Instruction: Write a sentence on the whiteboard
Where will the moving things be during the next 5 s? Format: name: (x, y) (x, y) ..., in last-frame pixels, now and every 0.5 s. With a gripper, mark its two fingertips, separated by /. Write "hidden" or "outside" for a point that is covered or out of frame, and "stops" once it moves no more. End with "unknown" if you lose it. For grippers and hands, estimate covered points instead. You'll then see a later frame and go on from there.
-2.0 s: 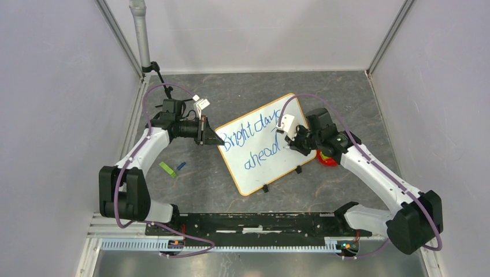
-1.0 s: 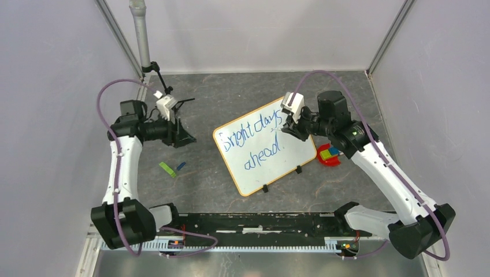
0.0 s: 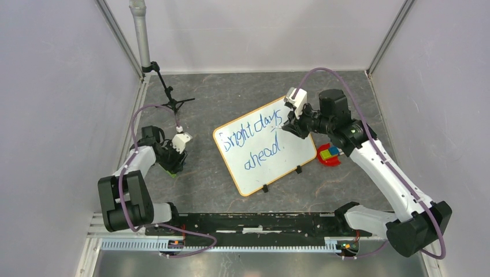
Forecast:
white marker pen: (286, 127) (279, 129) (271, 131) (264, 133) (267, 134) (267, 134) (266, 135) hidden hidden (263, 132) (266, 133)
robot's left gripper: (176, 163)/(182, 169) (182, 165)/(182, 166) (185, 137)/(185, 138) (225, 136)/(225, 137) (237, 137)/(237, 138) (240, 135)/(240, 136) (243, 136)/(243, 137) (249, 136)/(249, 136) (258, 123)/(260, 134) (233, 112)/(239, 123) (247, 131)/(248, 135)
robot's right gripper: (283, 126)/(284, 124) (280, 127)/(280, 126) (270, 122)/(270, 121) (263, 130)/(263, 130) (263, 131)/(263, 130) (262, 131)/(262, 130) (260, 133)/(260, 132) (259, 133)/(259, 132) (260, 132)/(261, 131) (265, 129)/(265, 128) (266, 130)/(266, 129)

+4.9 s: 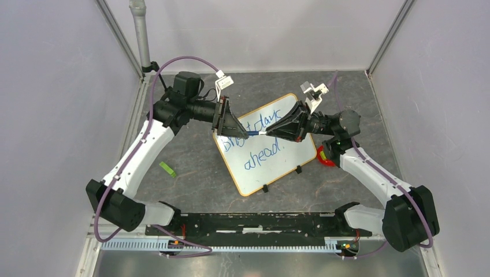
white marker pen: (266, 133) (266, 135) (265, 137) (265, 137) (265, 138) (265, 137) (266, 142) hidden hidden hidden (330, 100)
blue marker cap: (252, 133) (251, 135) (251, 137) (251, 137) (252, 138) (251, 139) (249, 146) hidden hidden hidden (321, 90)
robot's left gripper: (246, 132)/(248, 136) (251, 133)/(252, 135) (253, 136)/(254, 138) (253, 138)/(254, 140) (255, 140)/(256, 140) (256, 141)/(256, 142) (251, 150)/(251, 150) (250, 152)/(251, 152) (251, 152)/(251, 153) (241, 144)/(248, 151) (209, 116)/(222, 122)
robot's right gripper: (266, 130)/(266, 129) (266, 132)/(265, 131) (265, 133)/(265, 132) (265, 134)/(265, 133) (265, 135)/(265, 134) (264, 135)/(264, 134) (271, 132)/(275, 114) (263, 148)/(261, 129) (261, 148)/(261, 144) (279, 121)/(279, 121) (323, 100)/(323, 100)

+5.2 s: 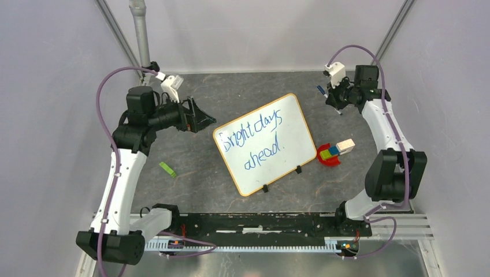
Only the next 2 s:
white marker pen: (330, 100) (327, 107) (325, 114) stops
blue marker cap: (321, 90) (319, 98) (318, 106) stops
robot's left gripper: (201, 115)/(215, 119) (186, 124)/(205, 126) (178, 129)/(199, 130) (178, 133)/(198, 132) (167, 128)/(187, 125)
robot's right gripper: (327, 101)/(327, 101) (324, 109)/(324, 109) (324, 115)/(326, 114) (321, 115)/(332, 111) (328, 95)/(347, 85)

